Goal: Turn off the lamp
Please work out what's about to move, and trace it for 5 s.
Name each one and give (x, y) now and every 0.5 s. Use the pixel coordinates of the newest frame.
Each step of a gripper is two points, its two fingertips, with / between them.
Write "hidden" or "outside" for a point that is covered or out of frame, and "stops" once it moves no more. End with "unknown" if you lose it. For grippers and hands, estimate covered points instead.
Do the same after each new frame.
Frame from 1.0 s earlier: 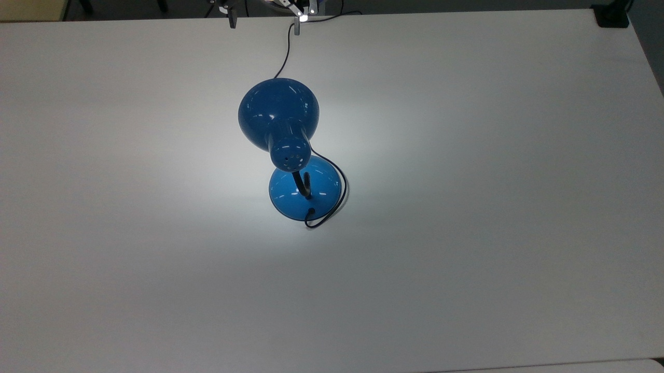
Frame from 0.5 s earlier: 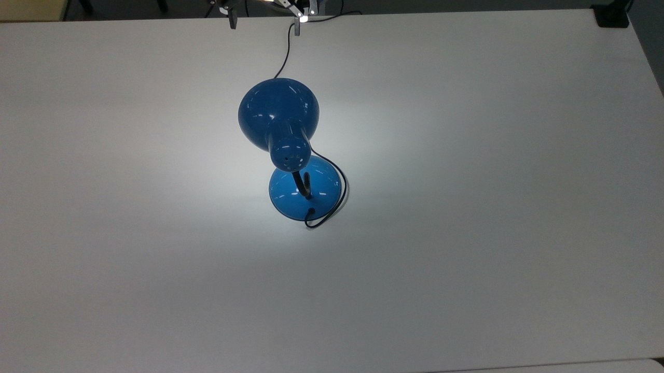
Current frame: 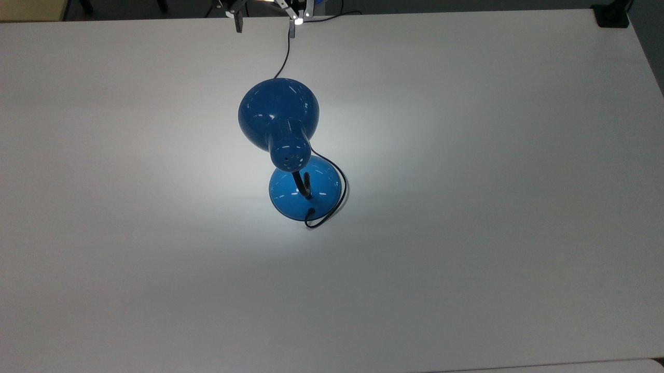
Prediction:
robot gripper: (240, 31)/(293, 37) (266, 41)/(273, 42) (267, 42)/(272, 42) (267, 49)/(272, 49) (272, 85)/(277, 85) (279, 122)/(285, 122) (287, 146)/(293, 146) (290, 154)/(296, 154) (298, 158)/(303, 158) stops

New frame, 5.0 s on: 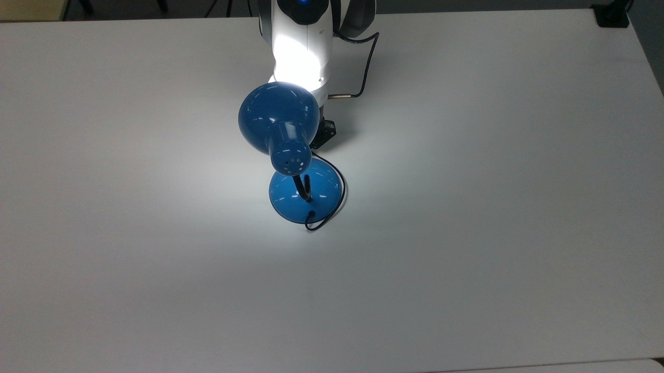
robot gripper: (298, 162)/(303, 162) (298, 163)/(303, 163) (298, 163)/(303, 163) (298, 163)/(303, 163) (297, 163)/(302, 163) (296, 162)/(301, 162) (296, 164)/(301, 164) (296, 166)/(301, 166) (290, 148)/(295, 148) (281, 101)/(286, 101) (262, 60)/(288, 62)

